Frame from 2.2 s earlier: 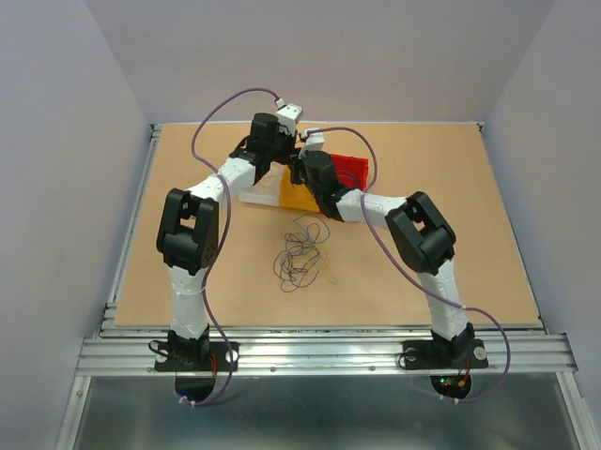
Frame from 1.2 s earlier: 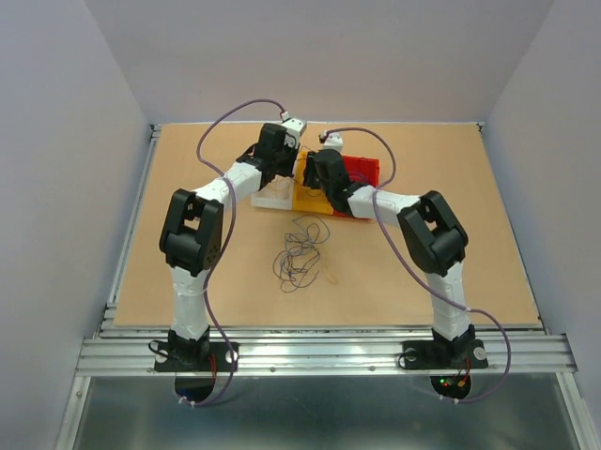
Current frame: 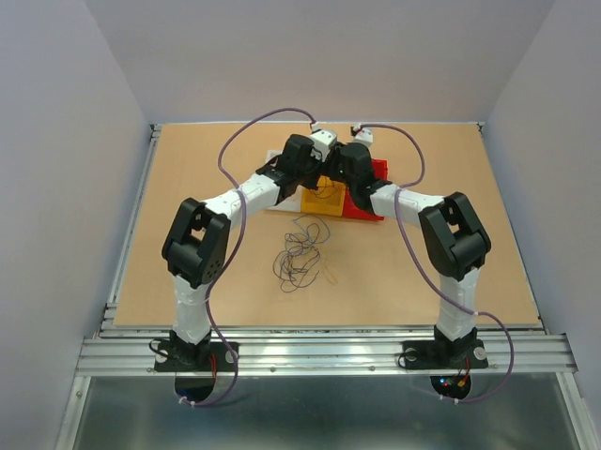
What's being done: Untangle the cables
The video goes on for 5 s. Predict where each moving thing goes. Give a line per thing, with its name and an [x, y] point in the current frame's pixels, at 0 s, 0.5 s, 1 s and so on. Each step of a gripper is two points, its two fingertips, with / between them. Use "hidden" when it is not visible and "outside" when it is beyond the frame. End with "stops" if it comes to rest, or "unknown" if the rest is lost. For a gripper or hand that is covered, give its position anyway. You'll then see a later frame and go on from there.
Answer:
robot's left gripper: [318, 176]/[318, 176] [321, 185]/[321, 185] [315, 181]/[325, 185] [307, 163]/[320, 170] [294, 158]/[304, 162] [291, 161]/[302, 166] [284, 158]/[295, 163] [278, 150]/[290, 156] [280, 190]/[291, 201] [305, 227]/[311, 246] [321, 248]/[321, 248]
robot's right gripper: [321, 162]/[331, 164] [334, 169]/[340, 171] [337, 170]/[337, 170] [333, 172]/[333, 172] [328, 182]/[328, 182] [315, 178]/[315, 178] [311, 177]/[313, 177] [312, 154]/[329, 154] [335, 198]/[353, 197] [357, 213]/[376, 212] [367, 213]/[385, 213]

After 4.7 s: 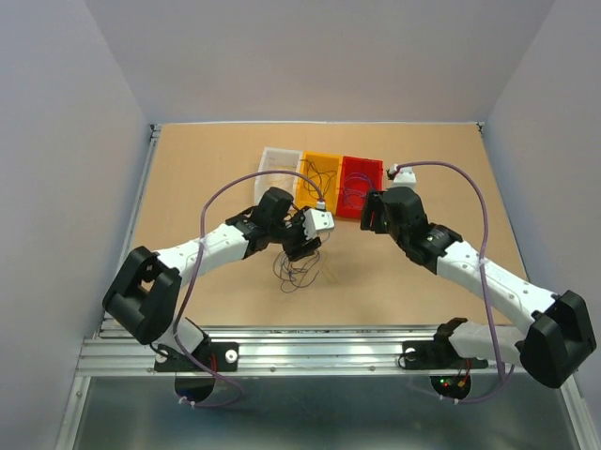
thin yellow cable: [317, 260] [317, 255] [322, 221] [325, 169] [302, 107] [218, 45] [264, 81] [302, 125] [318, 144] [307, 137] [296, 136]
thin blue cable: [304, 246] [304, 247] [308, 235] [309, 211] [297, 177] [250, 145] [228, 191] [315, 182] [303, 207] [287, 245] [283, 249]
thin dark cable: [298, 260] [298, 260] [307, 250] [309, 233] [314, 213] [334, 253] [343, 250] [328, 221] [309, 220] [311, 238] [311, 238]
thin dark cable: [297, 265] [297, 264] [305, 255] [309, 240] [314, 220] [334, 259] [343, 254] [329, 228] [310, 226] [315, 241] [315, 241]
robot's left gripper: [310, 235]/[315, 253] [320, 252]/[320, 252] [318, 194]/[318, 194] [310, 140]/[310, 140] [290, 83]/[290, 83] [192, 26]/[192, 26] [248, 64]/[248, 64] [289, 108]/[289, 108] [304, 129]/[304, 129] [294, 123]/[294, 123] [273, 109]/[273, 109]
robot's right gripper: [362, 212]/[381, 212] [364, 212]/[382, 212] [320, 236]/[333, 217] [303, 241]/[309, 223] [295, 228]/[295, 228] [325, 251]/[325, 251] [327, 260]/[344, 242] [316, 224]/[332, 198] [300, 214]/[313, 193] [323, 227]/[345, 213] [296, 257]/[308, 245]

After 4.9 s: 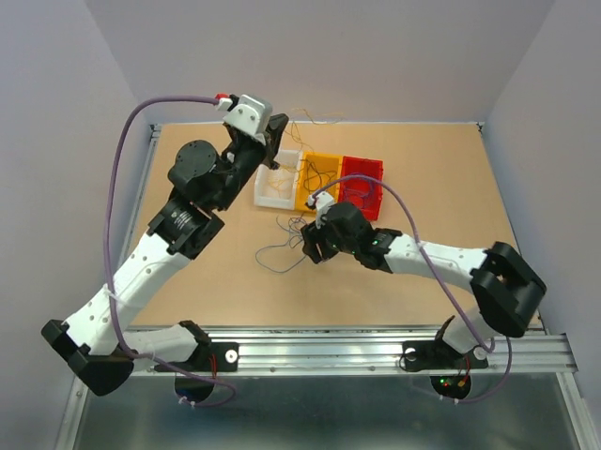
thin yellow cable: [302, 135] [271, 139] [261, 140] [263, 141] [275, 162] [280, 169] [280, 176] stops
thin blue cable: [284, 249] [280, 249] [278, 249] [278, 240] [301, 212] [310, 198] [330, 174] [336, 178] [362, 162] [361, 167] [358, 181]
robot's left gripper: [285, 115]/[285, 115] [257, 123]/[257, 123] [247, 127]/[247, 127] [250, 129]/[250, 129] [262, 147]/[262, 147] [274, 152]/[274, 152] [271, 166]/[282, 169] [260, 140]/[280, 149] [260, 148]/[280, 157] stops
robot's right gripper: [302, 250]/[315, 239] [266, 269]/[276, 252] [265, 275]/[270, 262] [257, 250]/[257, 250] [281, 197]/[281, 197] [298, 178]/[298, 178] [306, 138]/[306, 138] [321, 146]/[321, 146] [352, 131]/[352, 131] [348, 146]/[348, 146] [355, 168]/[355, 168]

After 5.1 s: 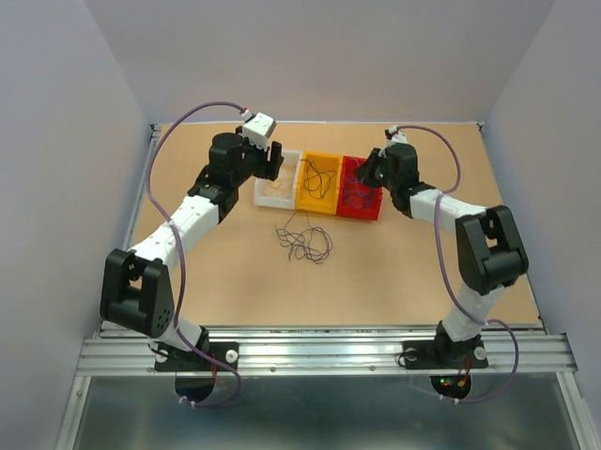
thin dark cable: [302, 238] [302, 238] [302, 238] [304, 240] hidden hidden hidden [310, 204] [306, 184] [308, 186] [315, 213]
thin dark cable: [309, 245] [309, 245] [309, 245] [309, 245] hidden [314, 242] [313, 229] [312, 216] [316, 199] [325, 205] [335, 234]
robot's left gripper: [263, 148]/[283, 158] [266, 149]/[286, 160] [282, 190]/[298, 205] [304, 218]/[315, 239] [326, 248]/[329, 258] [336, 229]/[336, 229] [339, 202]/[339, 202] [317, 152]/[317, 152] [288, 94]/[288, 94] [287, 106]/[304, 117] [280, 144]/[296, 156]
robot's right gripper: [355, 170]/[355, 170] [352, 173]/[352, 173] [351, 173]/[356, 173] [354, 168]/[370, 170] [376, 175]/[390, 178] [345, 206]/[363, 197] [320, 224]/[326, 206] [312, 224]/[312, 224] [314, 222]/[314, 222] [327, 220]/[327, 220] [348, 209]/[348, 209]

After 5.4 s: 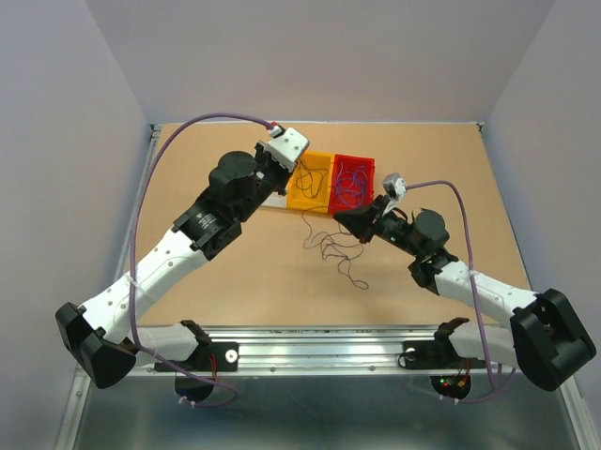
thin dark cable: [321, 234] [325, 238] [328, 241] [332, 232] [337, 174] [342, 115] [321, 112] [314, 143] [316, 146] [310, 171] [311, 181]
robot's left gripper: [295, 154]/[295, 154] [304, 177]/[316, 198] [306, 191]/[316, 216] [324, 219]/[330, 243] [329, 226]/[329, 226] [329, 149]/[329, 149] [319, 96]/[319, 96] [306, 116]/[306, 116] [312, 119]/[312, 119] [292, 174]/[292, 174] [304, 171]/[304, 171]
robot's right gripper: [332, 215]/[332, 215] [325, 213]/[325, 213] [326, 209]/[326, 209] [328, 201]/[328, 201] [325, 200]/[325, 200] [303, 219]/[309, 211] [307, 213]/[317, 201] [330, 204]/[344, 195] [334, 201]/[349, 194] [337, 200]/[352, 194] [340, 204]/[355, 201]

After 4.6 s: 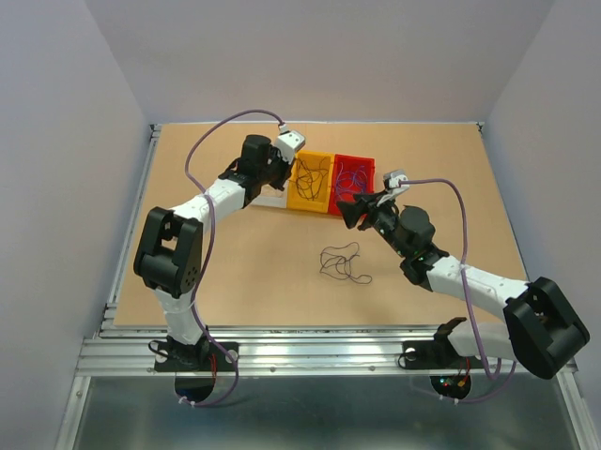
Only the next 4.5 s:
thin dark cable: [344, 263] [344, 263] [344, 263] [344, 264] [339, 266] [328, 267] [298, 215] [287, 175] [298, 182] [301, 185]
robot's left gripper: [291, 175]/[291, 175] [308, 173]/[308, 173] [305, 187]/[311, 192] [301, 156]/[313, 166] [286, 172]/[298, 183] [279, 167]/[292, 177] [222, 140]/[240, 146] [222, 142]/[239, 146] [226, 144]/[243, 149] [228, 145]/[245, 150]
robot's right gripper: [337, 200]/[352, 194] [342, 204]/[357, 201] [352, 205]/[369, 203] [335, 249]/[358, 236] [322, 266]/[338, 249] [324, 260]/[324, 260] [288, 184]/[288, 184] [299, 144]/[299, 144] [305, 161]/[305, 161] [306, 179]/[306, 179]

